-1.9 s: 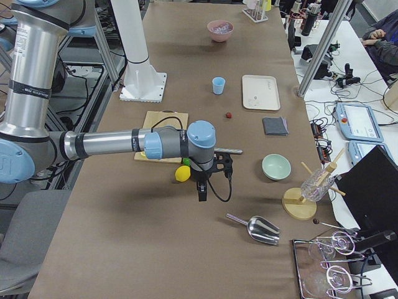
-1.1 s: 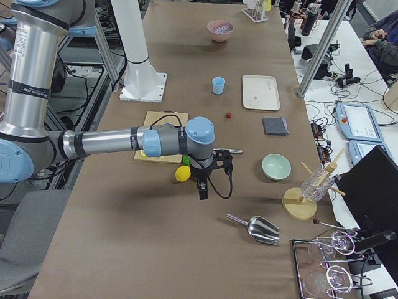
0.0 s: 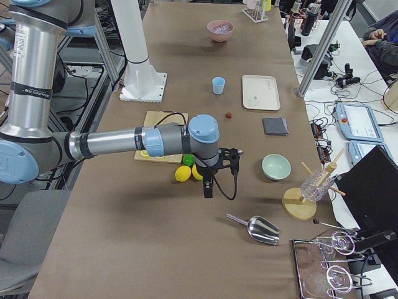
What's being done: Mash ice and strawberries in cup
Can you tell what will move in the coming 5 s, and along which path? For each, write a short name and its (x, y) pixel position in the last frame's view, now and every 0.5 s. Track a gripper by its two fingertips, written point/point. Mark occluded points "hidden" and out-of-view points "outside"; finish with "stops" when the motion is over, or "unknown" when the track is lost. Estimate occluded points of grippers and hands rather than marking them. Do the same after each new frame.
robot's left gripper: (211, 1)/(210, 5) (216, 2)/(215, 5) (225, 1)/(222, 3) (229, 10)/(226, 14) (224, 21)/(221, 26) (217, 26)/(214, 31) (216, 29)/(213, 34) stops

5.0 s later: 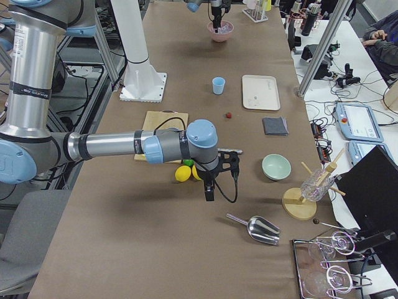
clear ice cube: (217, 31) (217, 31) (217, 31) (217, 31) (217, 31) (217, 31) (217, 31) (218, 30) (219, 29) (224, 26) (226, 34)
robot's left gripper: (217, 31)/(215, 36) (218, 32)/(215, 36) (218, 32)/(215, 36) (218, 32)/(215, 36) (217, 32)/(215, 36) (217, 33)/(215, 36) (217, 33)/(215, 36) (216, 34)/(215, 35) (217, 33)/(217, 34) (222, 29)/(221, 31) (230, 28)/(229, 29)

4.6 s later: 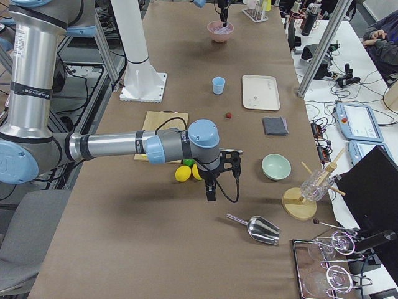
clear ice cube: (225, 26) (226, 35) (227, 45) (228, 54) (226, 60) (223, 65) (221, 70) (221, 72) (222, 72) stops
robot's left gripper: (223, 29)/(222, 30) (231, 29)/(230, 30) (230, 42)/(230, 43) (226, 58)/(226, 59) (223, 69)/(223, 69) (218, 75)/(218, 76) (219, 75)/(219, 76) (219, 76)/(219, 77) (219, 77)/(219, 77) (221, 78)/(220, 79) (222, 79)/(222, 79)

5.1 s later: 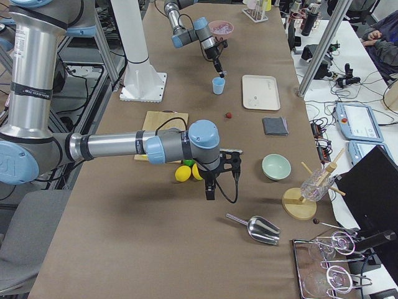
robot's left gripper: (222, 79)/(222, 80) (222, 78)/(221, 79) (221, 76)/(221, 78) (223, 63)/(221, 67) (226, 45)/(222, 50) (226, 29)/(221, 33) (218, 25)/(214, 29) (216, 26)/(212, 31) (216, 31)/(213, 35) stops

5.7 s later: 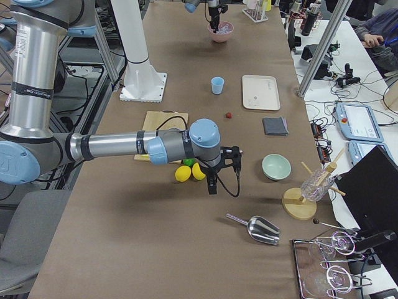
clear ice cube: (216, 31) (216, 31) (218, 31) (224, 30) (229, 33) (226, 61) (223, 66) (221, 72) (220, 76) hidden hidden
robot's left gripper: (215, 34)/(213, 37) (215, 35)/(214, 36) (216, 34)/(215, 35) (223, 31)/(222, 32) (228, 40)/(227, 40) (225, 64)/(225, 64) (224, 74)/(223, 75) (222, 76)/(222, 77) (217, 79)/(217, 79) (217, 78)/(217, 79) (216, 71)/(214, 74)

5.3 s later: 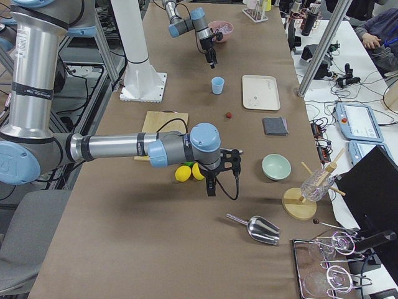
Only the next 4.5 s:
robot's left gripper: (215, 63)/(213, 68) (221, 44)/(217, 50) (222, 25)/(216, 31) (219, 25)/(213, 31) (217, 25)/(212, 31) (215, 27)/(209, 32) (213, 30)/(207, 35) (212, 31)/(207, 35) stops

